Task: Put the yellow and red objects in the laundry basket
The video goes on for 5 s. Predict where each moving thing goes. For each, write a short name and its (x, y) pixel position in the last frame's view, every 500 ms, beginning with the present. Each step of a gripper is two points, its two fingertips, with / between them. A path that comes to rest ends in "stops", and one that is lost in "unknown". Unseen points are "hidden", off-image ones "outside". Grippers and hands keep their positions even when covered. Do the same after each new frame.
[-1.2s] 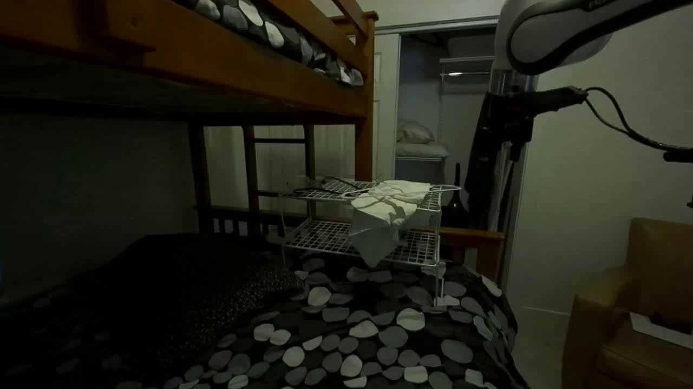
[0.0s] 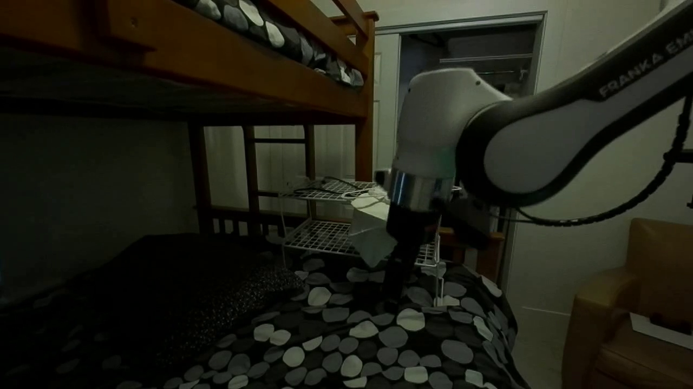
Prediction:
clear plastic bag with yellow and red utensils: hidden hidden hidden hidden hidden hidden hidden hidden (233, 341) (251, 322) (281, 289)
gripper: (404, 277)/(392, 307) (363, 351)/outside (350, 345)/outside (299, 336)/(282, 377) (263, 372)/outside (260, 380)/outside (250, 378)/(247, 384) (249, 339)/(248, 342) (245, 332)/(244, 335) (218, 310)/(218, 313) (283, 296)/(287, 298)

